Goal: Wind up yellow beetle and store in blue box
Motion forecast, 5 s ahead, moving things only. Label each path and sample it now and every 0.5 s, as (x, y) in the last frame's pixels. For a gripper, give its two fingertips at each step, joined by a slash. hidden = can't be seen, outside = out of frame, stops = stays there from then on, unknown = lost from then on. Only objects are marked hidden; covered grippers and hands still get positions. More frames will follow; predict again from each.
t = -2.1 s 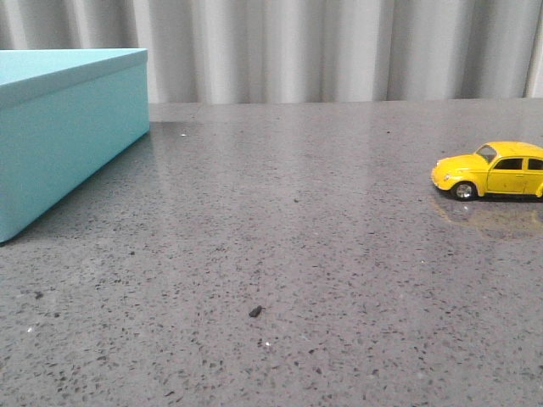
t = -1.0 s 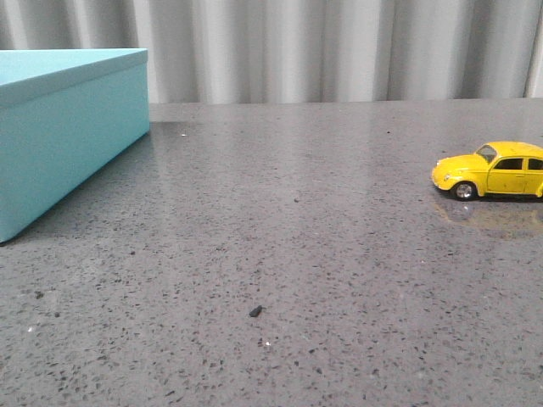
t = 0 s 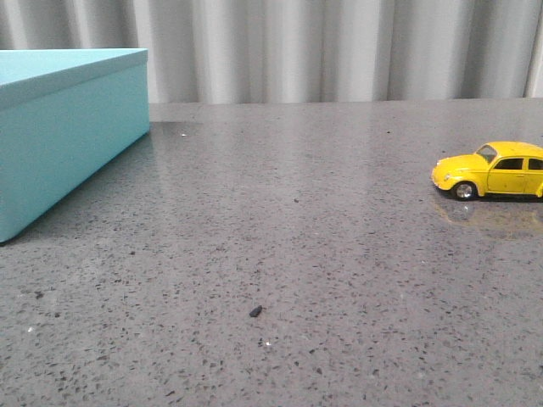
yellow toy beetle car: (501, 170) (501, 170) (501, 170) (501, 170) (501, 170) (500, 170) (498, 170) (493, 170) (496, 169) (494, 168) (396, 167)
right gripper: outside outside outside outside outside (521, 126)/(533, 128) (507, 143)/(517, 144) (499, 147)/(510, 148) outside outside outside

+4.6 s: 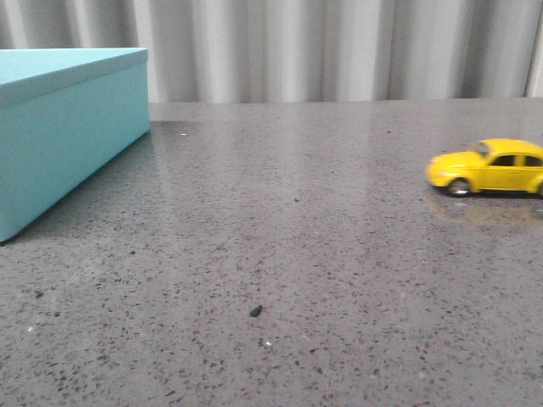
yellow toy beetle car: (494, 168) (372, 166) (251, 165) (154, 164) (154, 164) (154, 164) (154, 164) (154, 164) (154, 164) (160, 162) (165, 160)
left gripper: outside outside outside outside outside (206, 51)/(210, 5) (185, 91)/(196, 47) (159, 140)/(177, 99) (145, 172)/(166, 137) (158, 176)/(174, 142) (158, 174)/(170, 140)

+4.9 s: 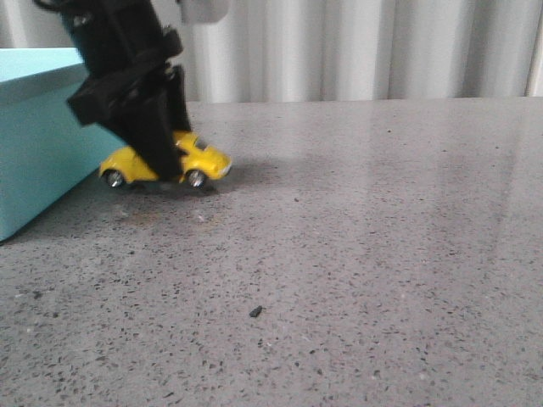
left gripper: (171, 177)/(183, 142) (107, 161)/(119, 131) (43, 144)/(55, 119) (16, 134)/(30, 110) outside outside outside outside outside outside outside

